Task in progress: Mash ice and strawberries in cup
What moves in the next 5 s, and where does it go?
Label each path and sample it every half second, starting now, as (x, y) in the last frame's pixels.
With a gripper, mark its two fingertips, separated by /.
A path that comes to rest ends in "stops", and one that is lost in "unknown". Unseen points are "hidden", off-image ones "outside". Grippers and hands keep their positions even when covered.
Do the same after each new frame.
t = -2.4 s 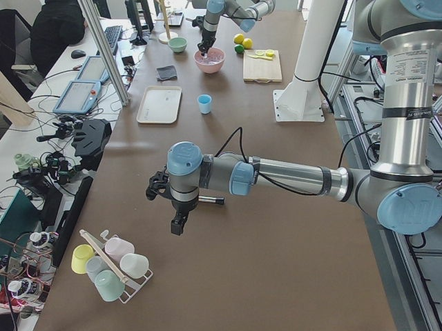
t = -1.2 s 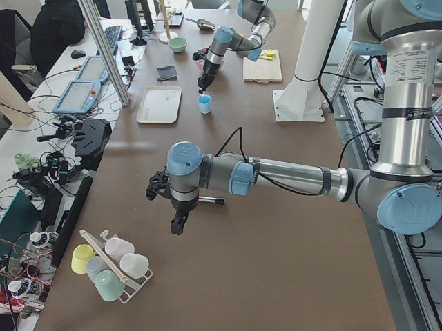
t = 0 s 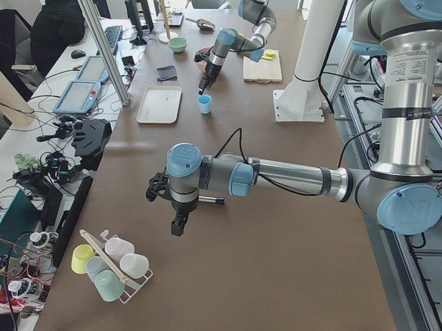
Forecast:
robot's left gripper: (180, 232)/(191, 208) (172, 223)/(184, 200) (164, 206)/(174, 185) (146, 180)/(155, 160) (157, 154)/(164, 137) (169, 153)/(175, 137) (179, 152)/(185, 137) (185, 156)/(192, 142) (181, 164)/(188, 150) (188, 166)/(192, 152) (190, 168)/(193, 159)
robot's right gripper: (199, 93)/(206, 89) (198, 67)/(204, 61) (190, 31)/(192, 26) outside outside outside (224, 1)/outside stops

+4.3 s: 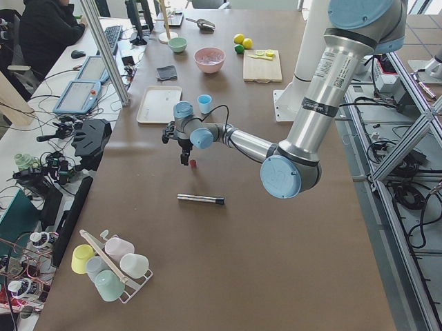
red strawberry: (193, 163) (190, 159) (187, 154) (187, 142) (193, 112) hidden hidden hidden hidden hidden hidden
robot's left gripper: (186, 164)/(190, 150) (190, 170)/(193, 158) (191, 165)/(192, 160) (180, 141)/(182, 136) (188, 110)/(188, 105) (200, 96)/(200, 91) (201, 96)/(200, 91) (201, 100)/(200, 88) (187, 135)/(188, 122) (174, 183)/(178, 167) (176, 197)/(181, 181)

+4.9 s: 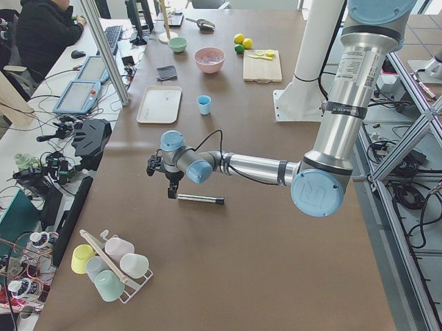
steel muddler with black tip: (201, 199) (201, 199) (201, 199) (201, 199) (201, 199) (201, 199) (201, 199) (201, 198) (200, 197) (195, 194) (166, 147)
robot's left gripper: (175, 197)/(179, 180) (184, 196)/(189, 180) (185, 195)/(189, 180) (180, 197)/(184, 182) (183, 203)/(188, 190) (185, 202)/(189, 190) (186, 201)/(188, 193) (187, 200)/(189, 193) (187, 198)/(189, 193) (182, 195)/(184, 190) (148, 158)/(151, 154)

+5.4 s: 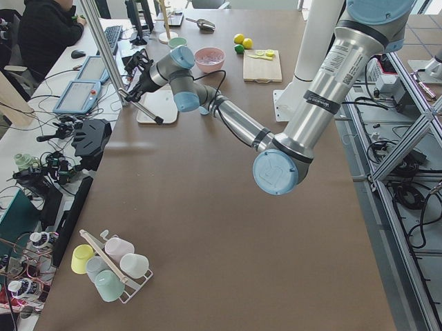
steel muddler with black tip: (141, 107) (158, 97) (175, 88) (187, 81) (188, 81) (188, 80) (190, 82) (194, 88) (192, 85) (175, 113) (154, 146)
robot's left gripper: (127, 103)/(130, 98) (142, 71)/(144, 67) (166, 67)/(167, 63) (181, 76)/(182, 72) (186, 81)/(187, 77) (186, 81)/(187, 78) (182, 74)/(183, 71) (188, 85)/(189, 81) (186, 81)/(187, 77) (161, 85)/(163, 80) (138, 144)/(140, 139)

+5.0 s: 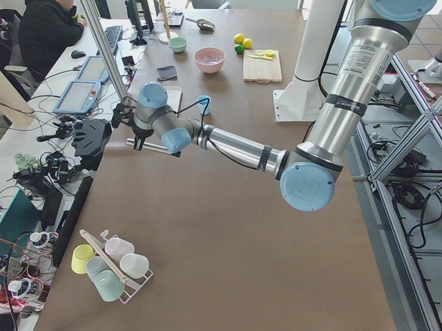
steel muddler with black tip: (153, 148) (171, 179) (188, 211) (206, 242) stops
robot's left gripper: (138, 149)/(140, 143) (156, 211)/(157, 204) (182, 231)/(184, 224) (196, 242)/(197, 230) (175, 232)/(179, 211) (162, 216)/(165, 192) (180, 216)/(182, 191) (181, 223)/(184, 198) (198, 235)/(201, 210) (192, 225)/(196, 201) (192, 227)/(197, 203)

